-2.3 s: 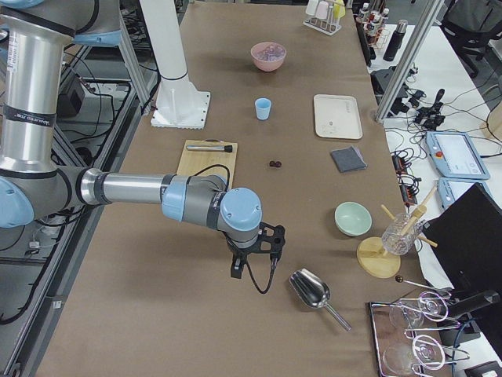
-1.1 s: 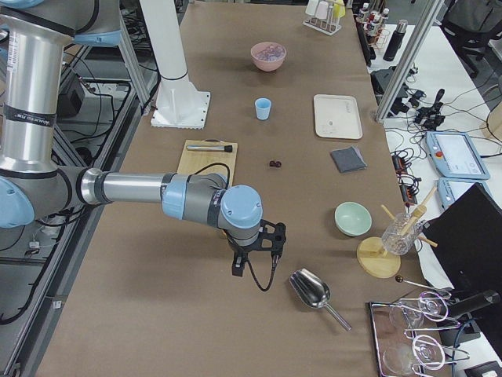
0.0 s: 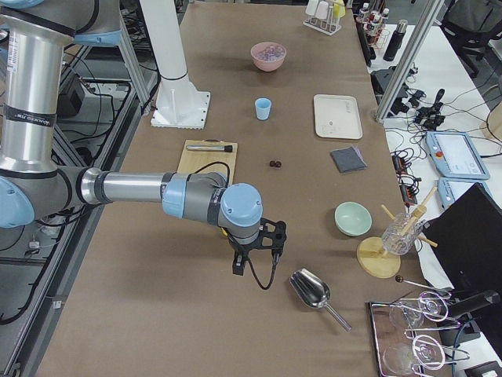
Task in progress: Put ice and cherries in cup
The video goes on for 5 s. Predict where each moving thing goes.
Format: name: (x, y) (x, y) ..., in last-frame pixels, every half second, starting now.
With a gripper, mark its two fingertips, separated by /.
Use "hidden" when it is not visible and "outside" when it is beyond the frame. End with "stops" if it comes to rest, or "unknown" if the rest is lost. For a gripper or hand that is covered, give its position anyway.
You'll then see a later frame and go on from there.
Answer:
robot's left gripper: outside outside outside outside outside outside (289, 1)/(283, 7) (288, 25)/(282, 29) (283, 46)/(276, 52) (277, 48)/(270, 55) (277, 51)/(270, 58)

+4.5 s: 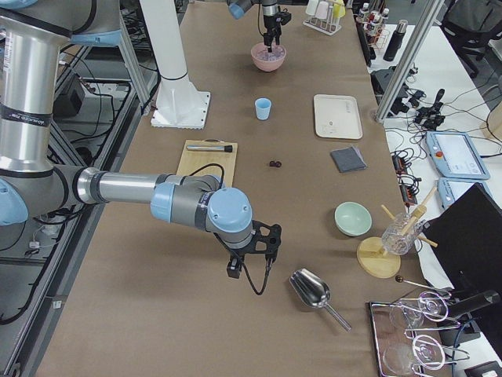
robot's left gripper: (277, 48)/(269, 55) (277, 51)/(270, 58) (277, 53)/(270, 59) (277, 55)/(270, 61) (277, 55)/(271, 62) (277, 56)/(271, 62) (277, 57)/(271, 63) (277, 59)/(272, 64) (275, 61)/(272, 64) (273, 61)/(271, 63) (276, 54)/(273, 56)

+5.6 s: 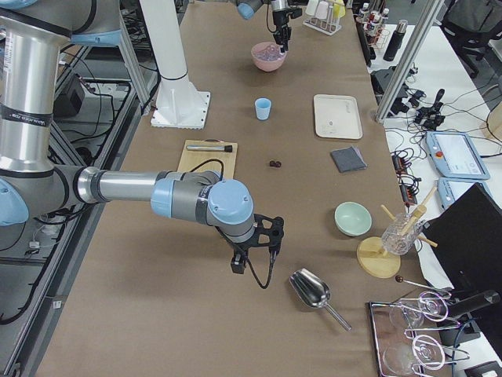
clear ice cube: (284, 51) (277, 68) (270, 84) (267, 95) (267, 100) hidden hidden hidden hidden hidden hidden
robot's left gripper: (285, 54)/(282, 55) (273, 76)/(270, 78) (267, 91)/(264, 93) (269, 98)/(267, 100) (269, 101)/(266, 103) (269, 96)/(261, 102) (276, 70)/(268, 77) (276, 40)/(269, 47) (278, 28)/(269, 36) (280, 29)/(267, 36) (278, 35)/(265, 40)

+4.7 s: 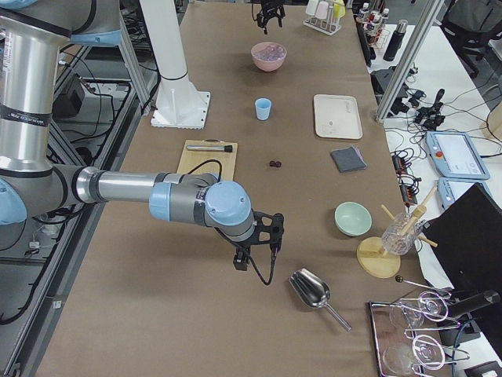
robot's left gripper: (279, 30)/(266, 37) (277, 37)/(264, 42) (278, 38)/(266, 41) (282, 38)/(271, 41) (285, 41)/(274, 44) (283, 43)/(273, 45) (280, 45)/(269, 47) (277, 48)/(266, 50) stops

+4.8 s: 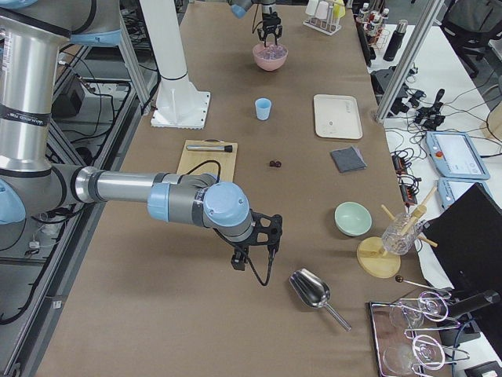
clear ice cube: (270, 47) (270, 47) (270, 47) (269, 47) (268, 46) (268, 43) (271, 56) (270, 68) (264, 79) (259, 90) (260, 95)
robot's left gripper: (274, 48)/(264, 49) (273, 48)/(263, 50) (272, 49)/(262, 51) (270, 51)/(264, 52) (269, 50)/(264, 51) (269, 47)/(264, 47) (273, 60)/(269, 60) (269, 75)/(265, 75) (263, 86)/(259, 86) (261, 93)/(257, 94) (260, 99)/(256, 101)

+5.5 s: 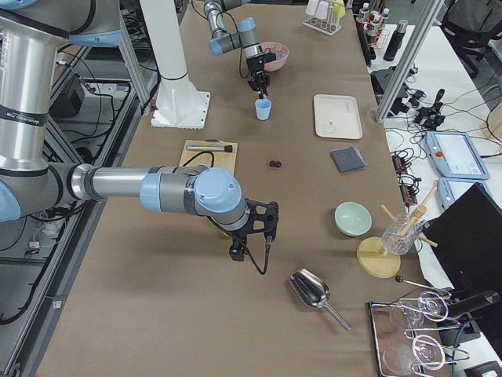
robot's left gripper: (265, 99)/(261, 101) (266, 100)/(262, 102) (268, 98)/(259, 102) (271, 89)/(260, 94) (279, 59)/(270, 63) (274, 34)/(269, 39) (272, 35)/(270, 42) (271, 42)/(268, 50) (270, 46)/(268, 53) (272, 50)/(269, 57) (273, 50)/(269, 58)

